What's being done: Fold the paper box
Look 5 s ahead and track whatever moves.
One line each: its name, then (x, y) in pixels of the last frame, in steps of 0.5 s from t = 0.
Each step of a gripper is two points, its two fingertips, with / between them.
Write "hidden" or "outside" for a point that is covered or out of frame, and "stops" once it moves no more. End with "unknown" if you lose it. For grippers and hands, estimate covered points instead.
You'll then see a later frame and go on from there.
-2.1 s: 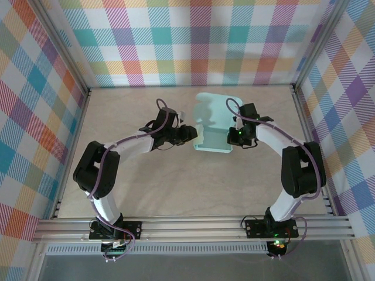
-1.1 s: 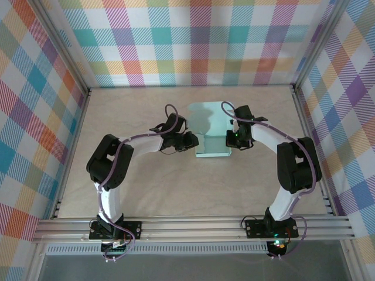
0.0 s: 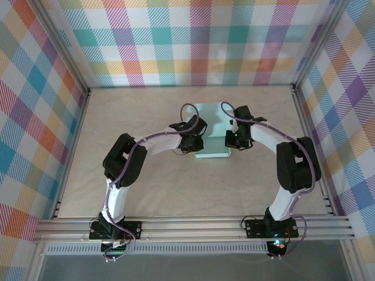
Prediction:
robot's left gripper: (196, 148)/(197, 148) (195, 147)/(197, 147) (188, 146)/(191, 147) (189, 149)/(190, 149) (185, 149)/(191, 149) (180, 143)/(197, 141) (165, 141)/(183, 137) (161, 143)/(179, 139) (160, 142)/(178, 138) (160, 137)/(180, 133) (173, 116)/(189, 120)
robot's right gripper: (227, 145)/(227, 145) (226, 145)/(227, 145) (221, 148)/(221, 148) (221, 148)/(221, 148) (220, 149)/(221, 149) (222, 147)/(223, 147) (225, 147)/(225, 147) (224, 146)/(224, 145) (221, 144)/(227, 143) (218, 135)/(231, 135) (223, 129)/(237, 130)

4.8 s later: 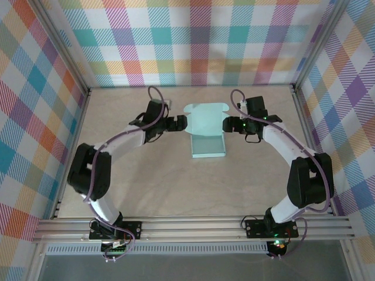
mint green paper box: (207, 129) (207, 129) (208, 131) (207, 139) (204, 151) (203, 153) stops
robot's left gripper: (165, 122)/(183, 121) (183, 114)/(193, 120) (187, 125)/(188, 127) (187, 133)/(187, 133) (182, 143)/(182, 143) (182, 145)/(182, 145) (181, 145)/(181, 145) (181, 143)/(182, 145) (182, 139)/(183, 141) stops
robot's right gripper: (225, 126)/(240, 127) (221, 135)/(234, 135) (221, 134)/(234, 134) (222, 132)/(235, 129) (222, 133)/(231, 125) (222, 143)/(225, 138) (223, 144)/(223, 143) stops

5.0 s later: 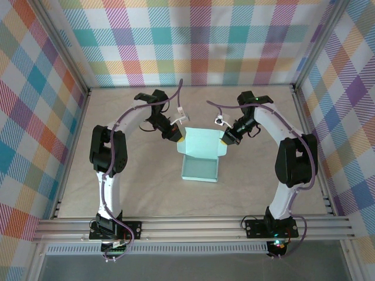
mint green paper box: (201, 154) (200, 149) (205, 142) (209, 135) (211, 137) (212, 140) (213, 142) (212, 142) (213, 141) stops
robot's left gripper: (182, 140)/(182, 140) (183, 136)/(183, 136) (188, 126)/(188, 126) (194, 123)/(194, 123) (197, 129)/(197, 129) (200, 134)/(200, 134) (198, 134)/(198, 134) (198, 133)/(198, 133) (197, 141)/(198, 141) (198, 146)/(198, 146) (201, 146)/(201, 146)
robot's right gripper: (222, 143)/(222, 143) (221, 138)/(221, 138) (221, 132)/(222, 132) (226, 122)/(226, 122) (227, 129)/(227, 129) (230, 133)/(230, 133) (228, 134)/(228, 134) (228, 135)/(228, 135) (227, 140)/(227, 140) (217, 144)/(229, 142) (225, 136)/(243, 133)

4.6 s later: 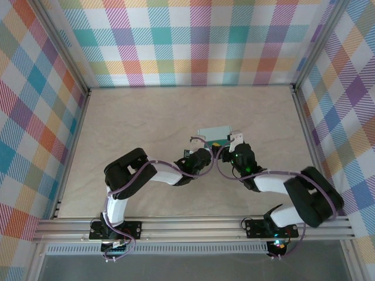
mint green paper box: (215, 139) (215, 140) (215, 141) (215, 142) (215, 143) (214, 143) (213, 143) (210, 143) (208, 143) (208, 142) (208, 140)
robot's left gripper: (199, 146)/(199, 146) (201, 146)/(201, 146) (199, 146)/(203, 147) (190, 153)/(205, 158) (187, 139)/(209, 143) (190, 141)/(202, 139) (195, 144)/(200, 143) (194, 145)/(198, 143) (190, 145)/(192, 143) stops
robot's right gripper: (215, 144)/(231, 141) (228, 129)/(247, 128) (224, 139)/(240, 143) (224, 140)/(239, 144) (223, 140)/(237, 144) (221, 140)/(235, 145) (223, 142)/(233, 146) (223, 135)/(232, 142) (221, 136)/(228, 145) (218, 138)/(222, 146) (218, 138)/(220, 143)

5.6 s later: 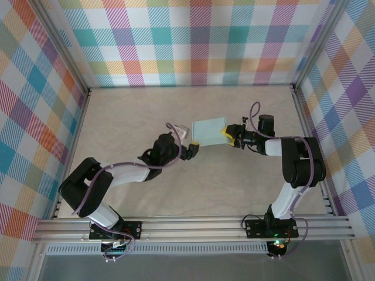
robot's left gripper: (182, 135)/(197, 143) (193, 139)/(200, 151) (195, 133)/(200, 140) (196, 133)/(199, 138) (195, 134)/(197, 137) (194, 138)/(196, 140) (195, 138)/(196, 141) (196, 139)/(197, 141) (192, 136)/(198, 146) (191, 134)/(196, 142) (193, 136)/(195, 139)

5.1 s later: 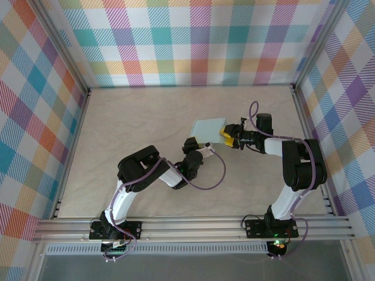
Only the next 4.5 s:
robot's right gripper: (220, 132)/(221, 138) (219, 132)/(222, 141) (219, 132)/(222, 142) (219, 129)/(223, 139) (214, 131)/(218, 137) (215, 132)/(217, 138) (215, 133)/(218, 138) (215, 133)/(218, 140) (219, 130)/(224, 140) (226, 131)/(232, 140)

